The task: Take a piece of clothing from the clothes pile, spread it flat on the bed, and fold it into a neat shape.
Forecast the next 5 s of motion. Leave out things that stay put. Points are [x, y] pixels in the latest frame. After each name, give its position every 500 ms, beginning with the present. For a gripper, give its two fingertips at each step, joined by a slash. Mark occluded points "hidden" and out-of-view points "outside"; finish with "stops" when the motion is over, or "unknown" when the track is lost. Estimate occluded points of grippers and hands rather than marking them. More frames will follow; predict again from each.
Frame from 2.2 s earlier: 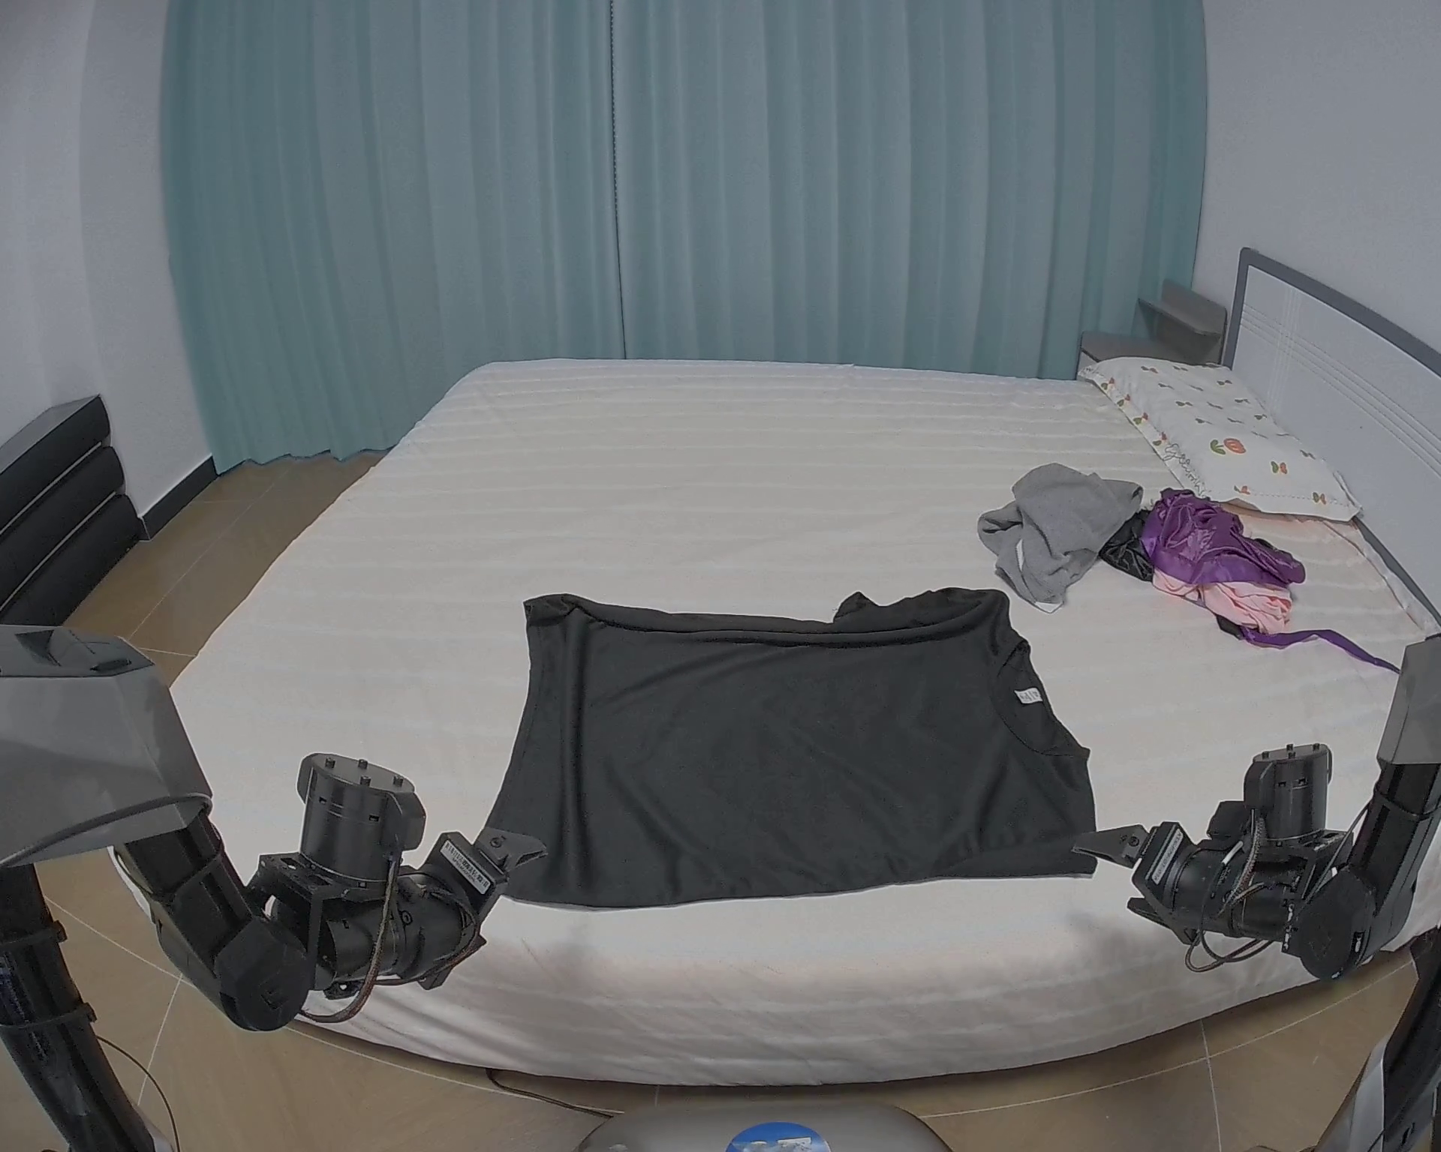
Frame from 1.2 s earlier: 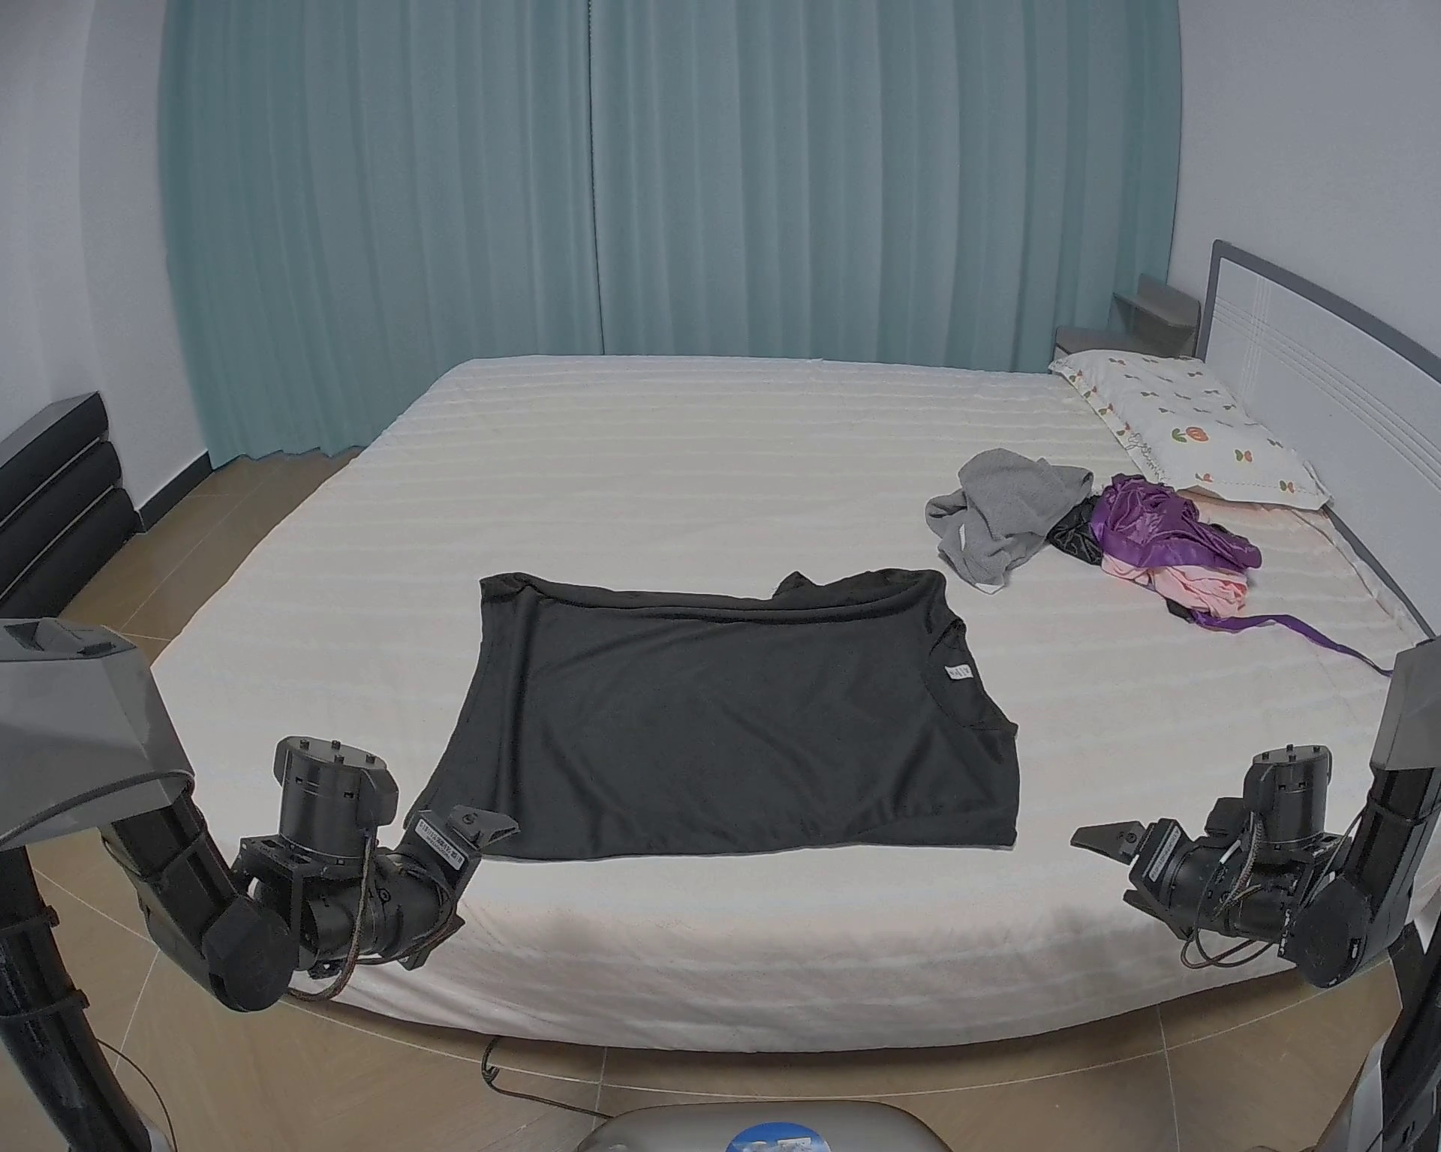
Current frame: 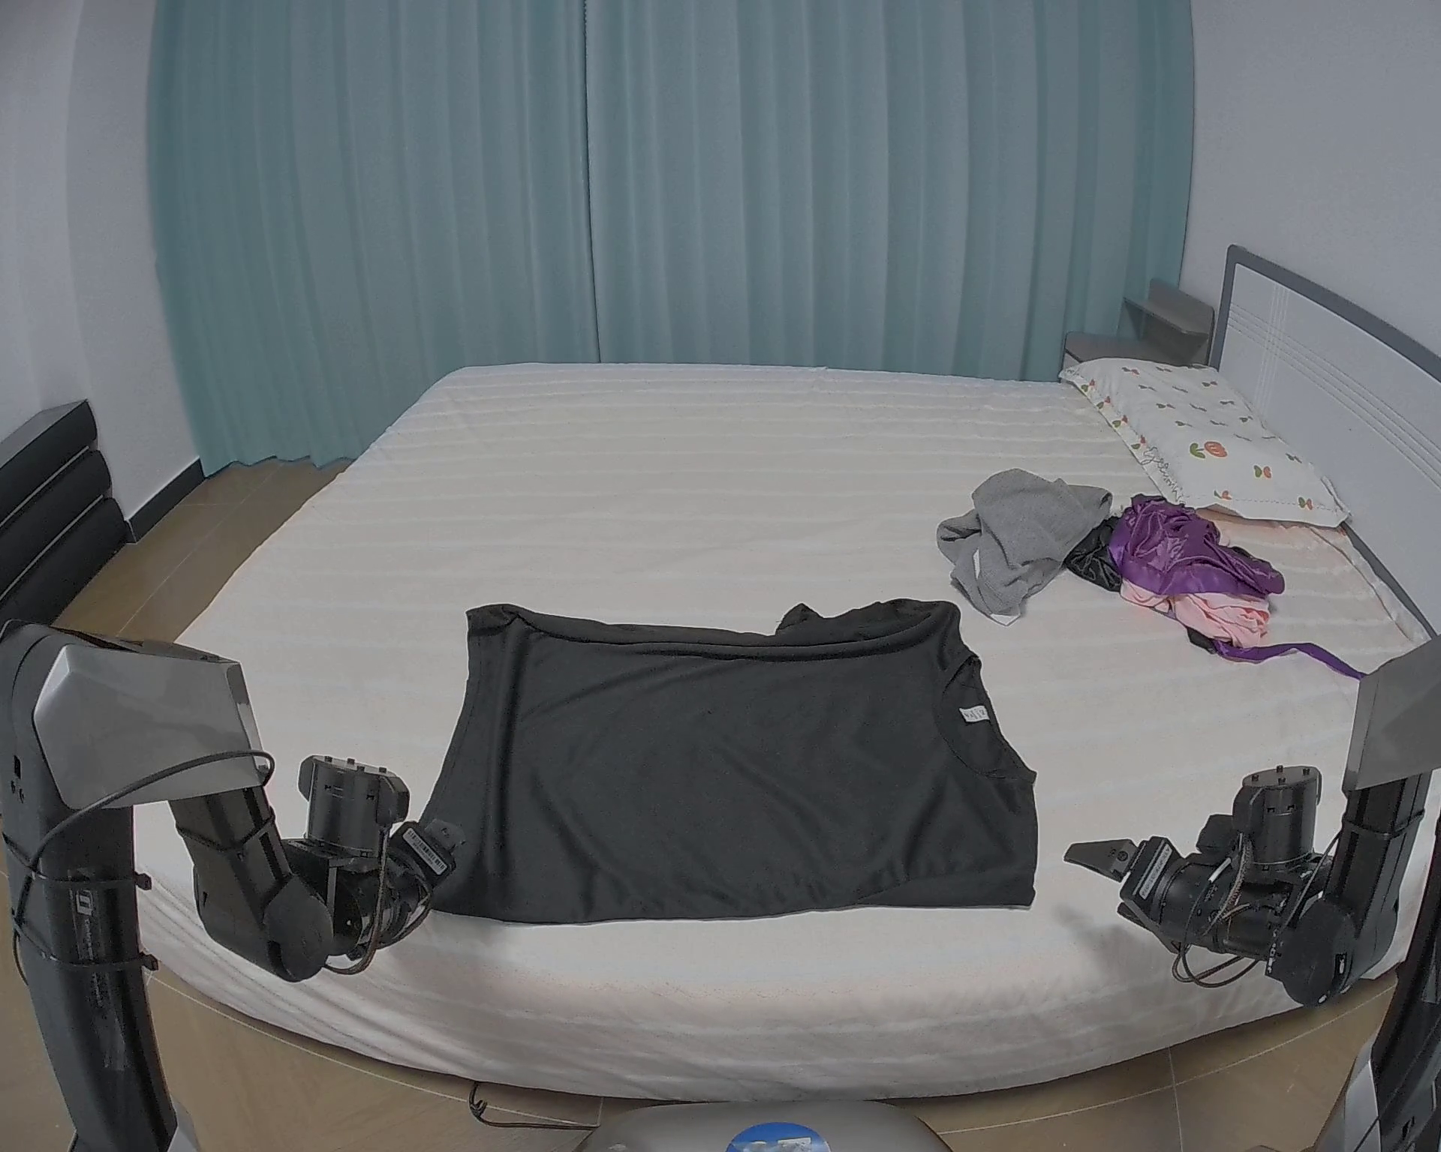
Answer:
robot's left gripper: [391, 905]/[455, 839] [397, 872]/[421, 849] [393, 881]/[397, 878] [389, 879]/[393, 875] [385, 878]/[389, 875] [366, 880]/[370, 876] [362, 846]/[366, 843] [370, 790]/[373, 786] [379, 808]/[382, 803] stops
robot's right gripper: [1070, 855]/[1121, 908] [1067, 853]/[1119, 906] [1046, 833]/[1098, 885] [1004, 827]/[1061, 874] [1022, 834]/[1025, 837] [1064, 861]/[1068, 864] [1075, 817]/[1078, 819] [1031, 715]/[1034, 718] [977, 691]/[1033, 734] [945, 794]/[1008, 830] [942, 805]/[983, 826]

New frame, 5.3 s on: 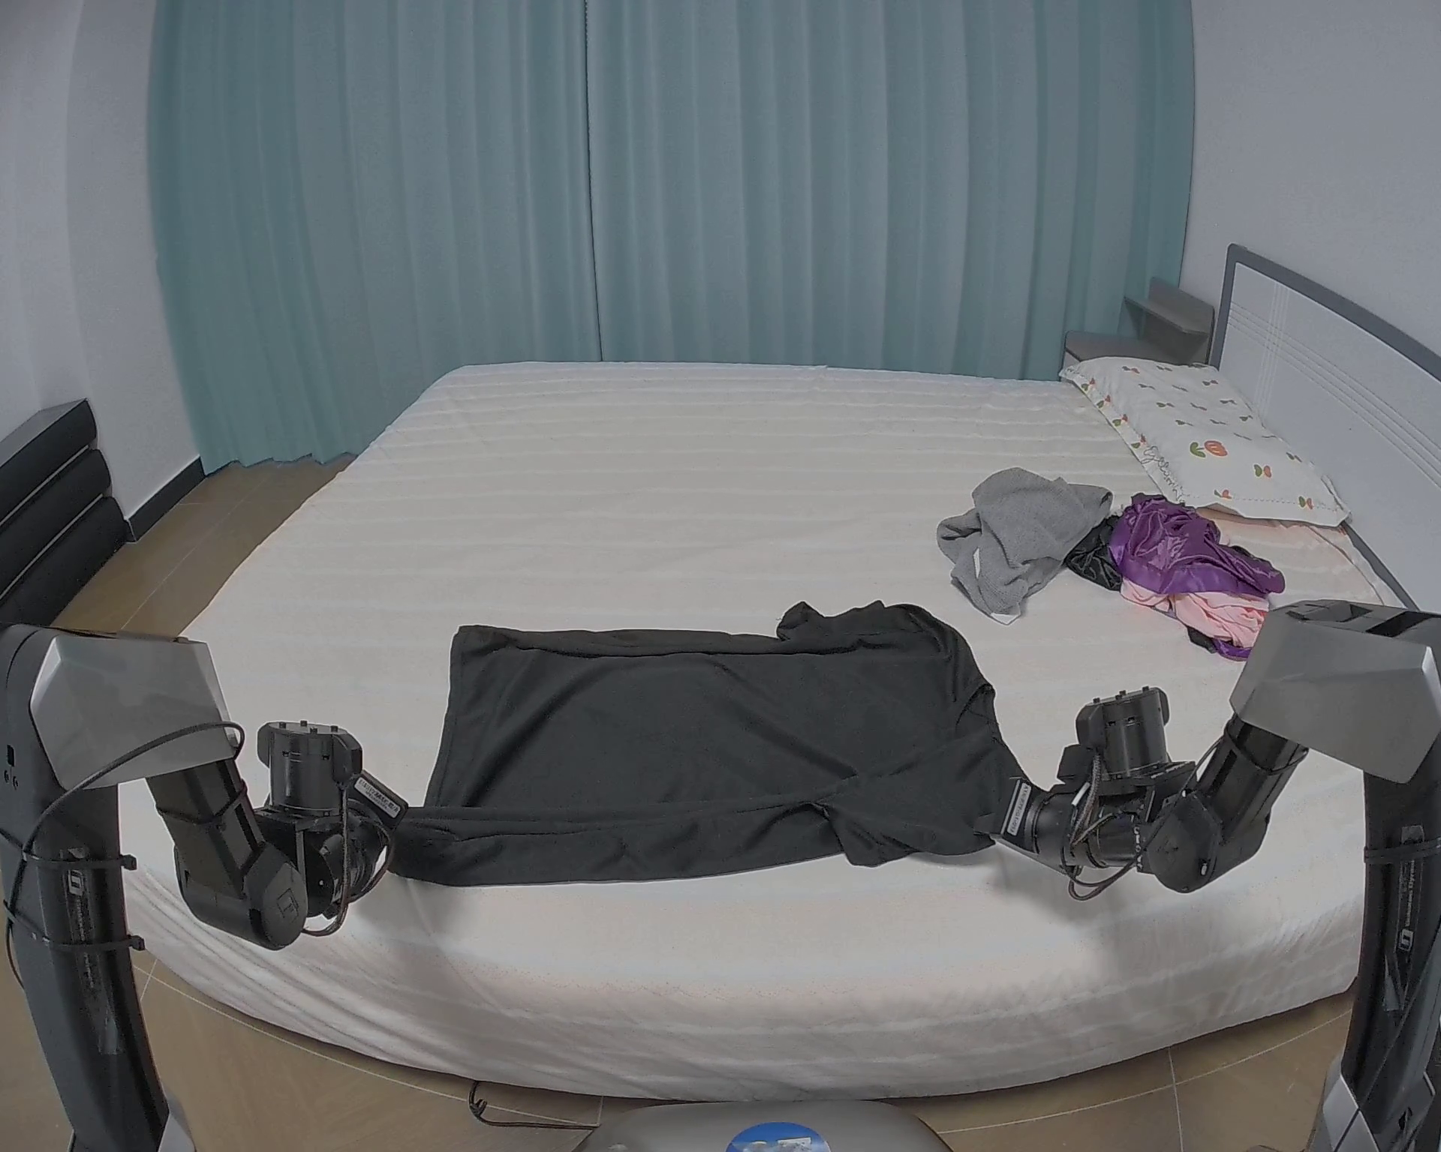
black T-shirt: [709, 754] [721, 771] [734, 788] [741, 799] [740, 800] [739, 805] [737, 810] [736, 812] [742, 813] [757, 814] [769, 831]
robot's left gripper: [378, 821]/[380, 817] [368, 839]/[371, 835] [375, 880]/[379, 877] [378, 884]/[382, 881] [372, 892]/[376, 889] [353, 891]/[357, 889] [349, 910]/[353, 907] [345, 941]/[418, 893] [352, 913]/[413, 850] [349, 907]/[407, 840] [351, 907]/[406, 838]
robot's right gripper: [978, 828]/[982, 830] [1044, 887]/[1048, 889] [1056, 939]/[1088, 949] [1010, 876]/[1079, 901] [1052, 902]/[1056, 903] [1079, 930]/[1082, 932] [1079, 935]/[1083, 936] [1040, 900]/[1103, 930] [1045, 869]/[1098, 914] [1046, 865]/[1098, 912] [1053, 842]/[1102, 893]

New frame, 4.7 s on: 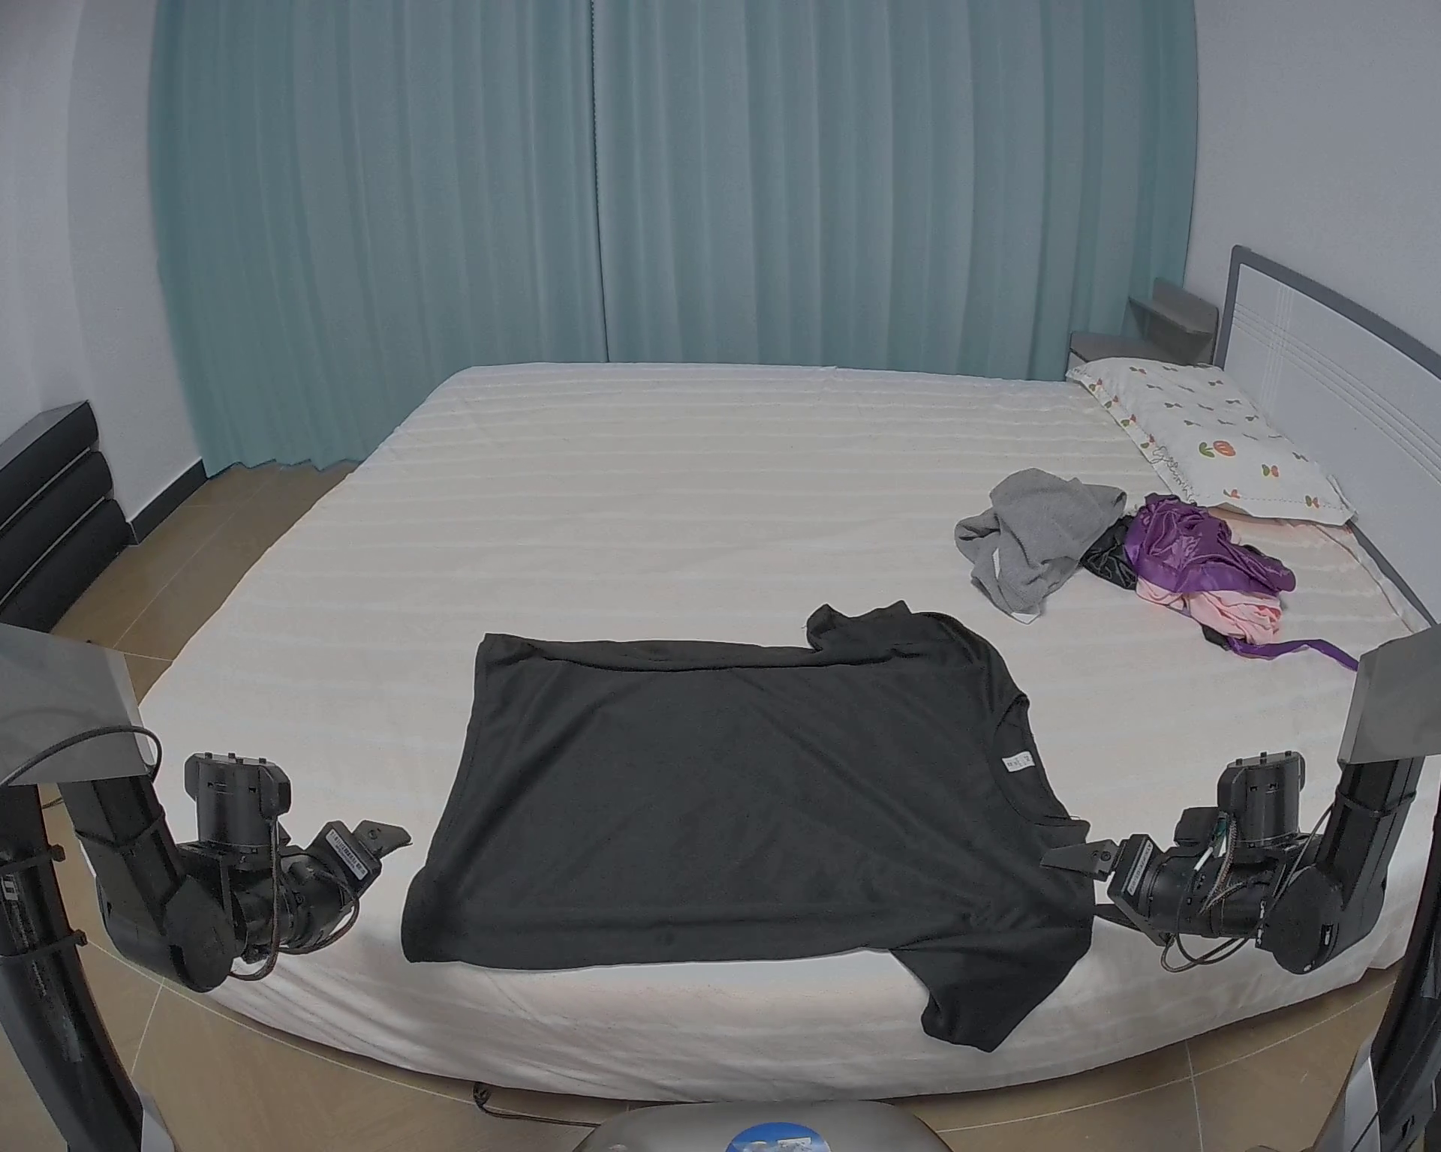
black T-shirt: [763, 814] [773, 843] [782, 871] [769, 884] [751, 888] stops
robot's left gripper: [348, 907]/[405, 840] [359, 906]/[414, 835] [363, 910]/[416, 837] [367, 912]/[420, 839] [368, 905]/[423, 831] [377, 840]/[430, 763] [428, 728]/[481, 656] [440, 697]/[496, 639] [435, 715]/[488, 660] [458, 678]/[461, 675] [449, 666]/[452, 662]
robot's right gripper: [1047, 861]/[1098, 909] [1057, 828]/[1104, 880] [1058, 824]/[1105, 876] [1057, 827]/[1104, 880] [1057, 816]/[1104, 870] [1044, 778]/[1095, 831] [1003, 772]/[1061, 822] [1002, 754]/[1059, 805] [1007, 744]/[1062, 796] [982, 698]/[1042, 747] [955, 661]/[1022, 697]

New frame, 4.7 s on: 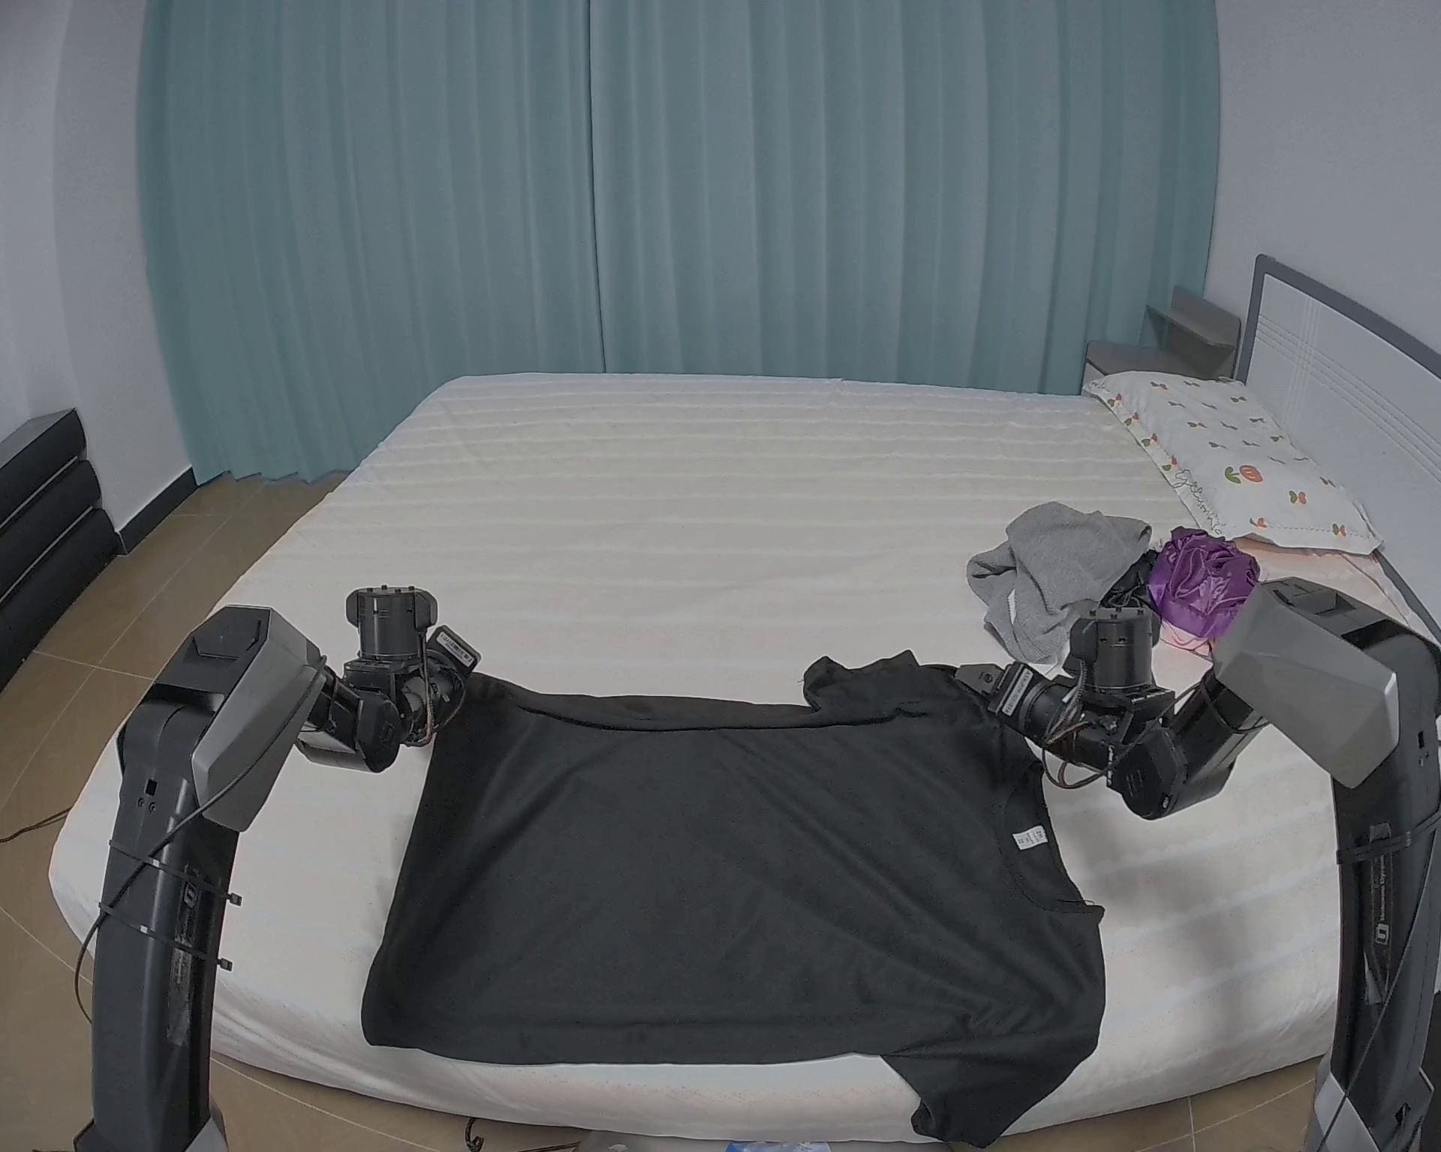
black T-shirt: [748, 889] [748, 887] [748, 885] [746, 873] [745, 855] [745, 842] [745, 846] [745, 853] stops
robot's left gripper: [455, 671]/[457, 668] [445, 664]/[447, 661] [444, 664]/[447, 660] [434, 655]/[436, 652] [428, 636]/[430, 632] [427, 621]/[429, 617] [431, 622]/[433, 618] [436, 635]/[438, 631] [429, 659]/[454, 615] [414, 683]/[453, 615] [404, 742]/[449, 668]
robot's right gripper: [964, 675]/[1028, 718] [954, 669]/[1021, 702] [984, 687]/[988, 689] [1016, 657]/[1020, 659] [1020, 621]/[1023, 623] [1021, 593]/[1024, 595] [1012, 613]/[1016, 615] [1011, 631]/[1015, 633] [981, 632]/[1032, 658] [995, 641]/[1058, 676] [1036, 692]/[1100, 735]

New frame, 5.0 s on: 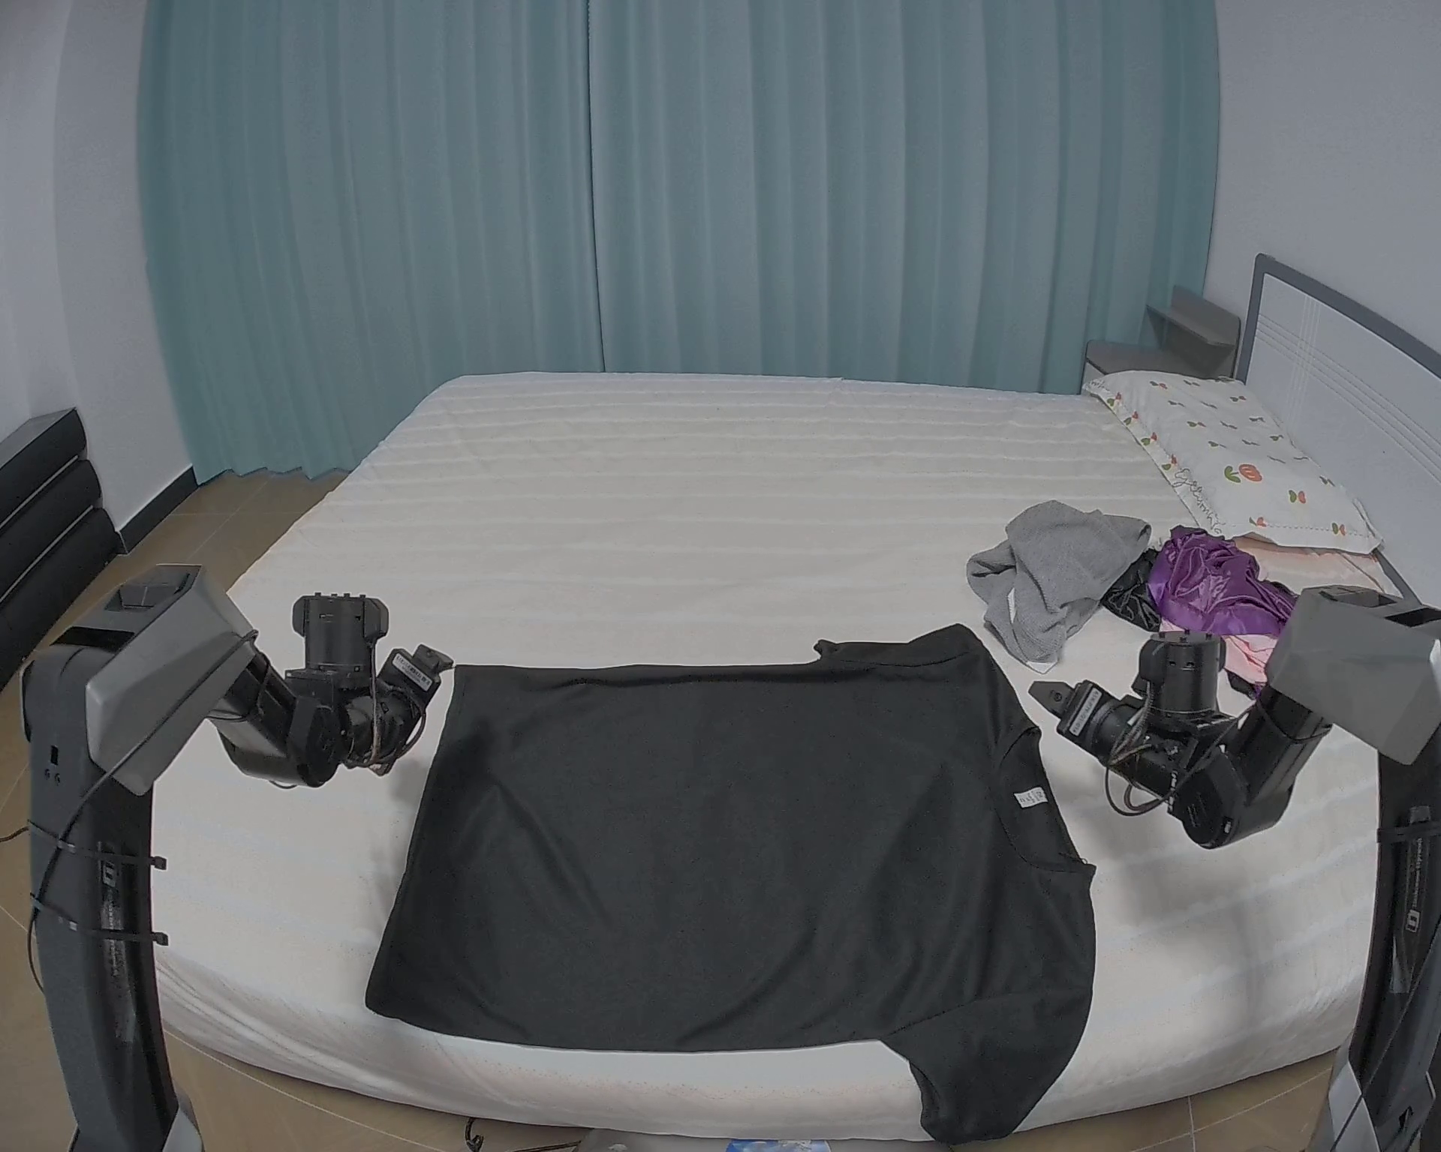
black T-shirt: [748, 862] [748, 862] [750, 828] [750, 815] [750, 802] [750, 796] stops
robot's left gripper: [404, 742]/[449, 668] [391, 879]/[438, 796] [392, 914]/[437, 829] [381, 947]/[449, 892] [382, 945]/[458, 903] [396, 937]/[470, 898] [418, 934]/[423, 930] stops
robot's right gripper: [1036, 692]/[1100, 735] [1077, 796]/[1132, 849] [1075, 856]/[1120, 915] [1070, 874]/[1115, 933] [1065, 878]/[1111, 935] [1064, 876]/[1110, 934] [1056, 881]/[1105, 936] [1027, 895]/[1086, 935] [1022, 892]/[1078, 921] [1062, 883]/[1066, 885] [1056, 836]/[1059, 838]

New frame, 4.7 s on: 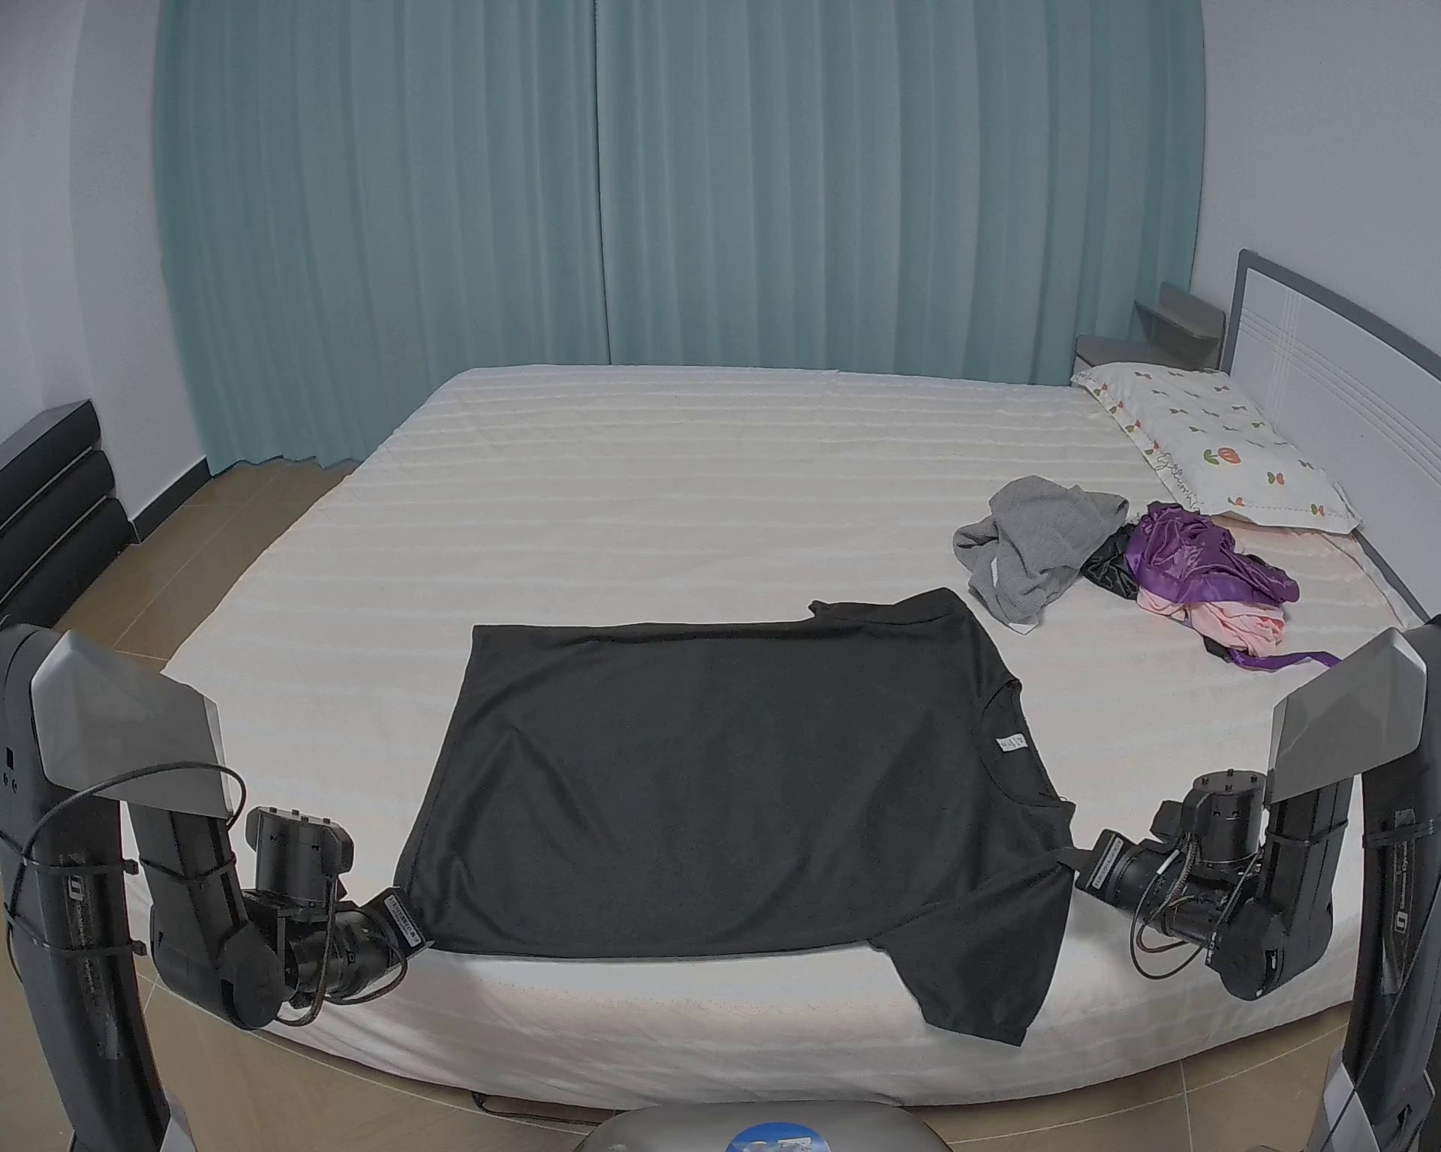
robot's right gripper: [1066, 855]/[1069, 858] [1051, 824]/[1055, 825] [1025, 809]/[1085, 836] [1026, 900]/[1082, 914] [997, 917]/[1053, 926] [984, 924]/[1042, 932] [992, 912]/[1054, 921] [979, 905]/[1047, 913] [964, 910]/[1035, 914] [1022, 909]/[1025, 909] [1053, 915]/[1056, 915]

